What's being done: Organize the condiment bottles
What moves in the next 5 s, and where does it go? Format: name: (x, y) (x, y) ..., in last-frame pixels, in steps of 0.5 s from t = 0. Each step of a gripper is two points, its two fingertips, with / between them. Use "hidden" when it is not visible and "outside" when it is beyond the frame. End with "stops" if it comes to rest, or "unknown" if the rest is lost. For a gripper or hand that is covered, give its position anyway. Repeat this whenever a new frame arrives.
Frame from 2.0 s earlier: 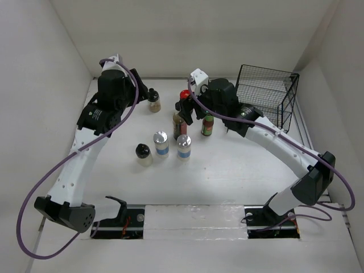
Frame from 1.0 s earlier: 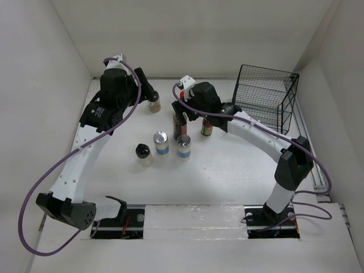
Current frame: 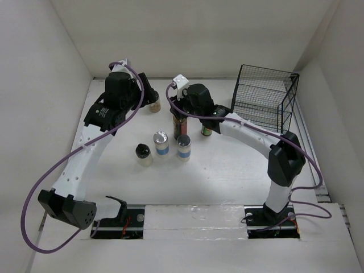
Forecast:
tall dark sauce bottle with red label: (180, 123) (181, 113) (186, 86) (249, 42) (265, 56) (262, 62) (259, 63) (254, 80) (251, 88) stops
robot's left gripper: (138, 98)/(154, 93) (137, 99)/(153, 93) (136, 97)/(153, 92) (137, 97)/(154, 91) (141, 104)/(157, 99) (145, 105)/(161, 100) (145, 107)/(161, 102) (145, 106)/(161, 101) (147, 108)/(163, 104) (149, 108)/(164, 104) (152, 104)/(169, 99)
robot's right gripper: (170, 110)/(177, 105) (172, 112)/(177, 108) (182, 67)/(189, 64) (254, 15)/(263, 14) (268, 29)/(276, 29) (265, 36)/(273, 36) (261, 38)/(269, 38) (254, 58)/(261, 58) (251, 71)/(258, 71) (253, 57)/(270, 57) (214, 99)/(229, 93)

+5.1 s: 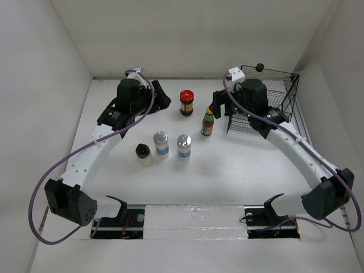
yellow-capped bottle with green label: (208, 122) (208, 122) (208, 121) (216, 116) (265, 89) (281, 75) (278, 78) (271, 94) stops
robot's left gripper: (153, 104)/(170, 100) (155, 105)/(171, 100) (155, 105)/(172, 101) (155, 105)/(172, 101) (164, 99)/(182, 96) (167, 103)/(184, 101) (167, 103)/(184, 101) (167, 104)/(185, 102) (167, 106)/(184, 104) (173, 103)/(174, 103) (158, 101)/(171, 98)
robot's right gripper: (210, 106)/(225, 99) (205, 115)/(215, 110) (204, 113)/(210, 110) (215, 105)/(221, 102) (270, 70)/(278, 70) (285, 54)/(294, 55) (283, 63)/(291, 64) (272, 82)/(279, 83) (267, 81)/(280, 83) (260, 67)/(261, 67) (187, 106)/(202, 99)

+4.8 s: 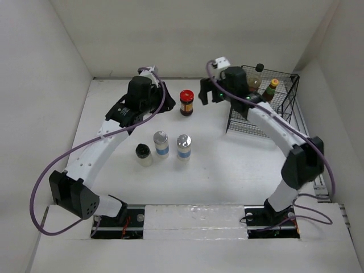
red-lidded dark jar: (187, 103) (187, 103) (185, 105) (234, 89) (256, 83) (251, 87) (247, 98) (244, 102) stops
robot's left gripper: (166, 103)/(174, 102) (157, 110)/(169, 106) (157, 111)/(170, 107) (166, 107)/(178, 104) (169, 98)/(182, 96) (168, 98)/(181, 96) (168, 98)/(181, 96) (167, 97)/(180, 95) (165, 97)/(179, 93) (144, 74)/(154, 69) (144, 102)/(162, 93)
robot's right gripper: (200, 95)/(217, 89) (179, 102)/(193, 95) (178, 103)/(189, 97) (228, 72)/(245, 68) (246, 81)/(261, 80) (245, 79)/(260, 79) (241, 90)/(255, 89) (237, 98)/(251, 97) (238, 92)/(254, 92) (193, 98)/(201, 94) (181, 148)/(193, 134)

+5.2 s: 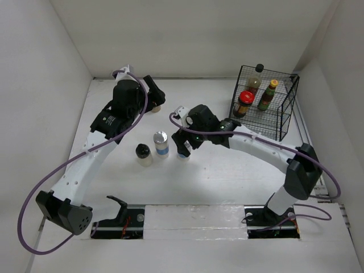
silver-lidded shaker with blue label: (184, 147) (188, 143) (246, 99) (265, 93) (265, 102) (262, 107) stops
silver-lidded shaker with blue label: (162, 144) (162, 144) (162, 144) (162, 144) (162, 144) (162, 144) (162, 144) (162, 144) (162, 144) (188, 130) (281, 99)
robot's left gripper: (144, 102)/(163, 93) (148, 101)/(166, 93) (175, 105)/(195, 101) (178, 107)/(198, 104) (179, 107)/(199, 104) (179, 106)/(199, 104) (180, 95)/(189, 94) (151, 75)/(173, 69) (148, 77)/(170, 70) (152, 79)/(174, 73) (176, 86)/(198, 85)
robot's right gripper: (179, 152)/(190, 138) (182, 145)/(191, 137) (243, 96)/(258, 94) (266, 87)/(280, 88) (262, 97)/(275, 98) (255, 103)/(270, 105) (254, 96)/(261, 96) (165, 144)/(176, 130) (157, 146)/(164, 135) (186, 126)/(196, 118) (281, 91)/(296, 94)

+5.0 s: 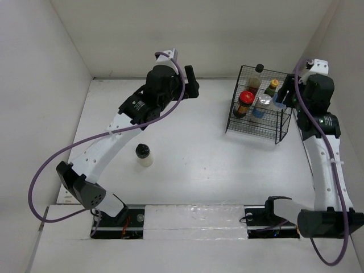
silver-lidded shaker with blue label: (281, 99) (287, 97) (283, 104) (277, 109) (275, 110) stops
black-capped jar of tan spice: hidden hidden hidden hidden hidden (154, 101) (154, 101) (154, 101) (154, 101) (167, 101) (221, 98)
robot's left gripper: (176, 86)/(198, 85) (176, 90)/(198, 89) (175, 90)/(197, 89) (175, 91)/(197, 90) (165, 90)/(186, 88) (137, 86)/(154, 78) (146, 92)/(156, 88) (146, 89)/(155, 87) (149, 90)/(154, 89) (159, 89)/(163, 88) (217, 77)/(221, 77)
robot's right gripper: (279, 90)/(295, 93) (286, 88)/(300, 92) (283, 94)/(296, 98) (273, 103)/(286, 107) (278, 92)/(295, 97) (207, 105)/(208, 105) (197, 117)/(203, 113) (204, 115)/(210, 112) (210, 112)/(217, 110) (234, 103)/(242, 101) (262, 103)/(271, 104)

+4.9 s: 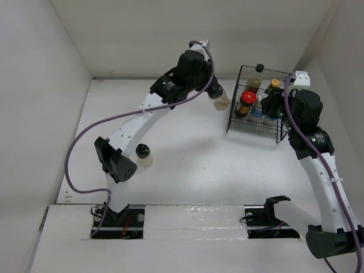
black-capped jar of tan spice: (218, 97) (238, 104) (247, 109) (245, 112) (244, 114) (242, 117) stops
robot's left gripper: (211, 81)/(216, 81) (241, 79)/(245, 79) (247, 93)/(251, 94) (246, 99)/(249, 100) (248, 103)/(251, 105) (245, 109)/(252, 113) (245, 102)/(253, 105) (188, 66)/(208, 63) (100, 75)/(123, 60) (133, 66)/(162, 57) (131, 73)/(159, 65)
robot's right gripper: (262, 99)/(271, 100) (268, 111)/(278, 112) (274, 115)/(283, 117) (273, 116)/(283, 117) (269, 126)/(278, 127) (269, 128)/(278, 130) (270, 129)/(279, 131) (231, 127)/(234, 126) (155, 151)/(164, 139) (136, 147)/(143, 136) (136, 149)/(140, 143)

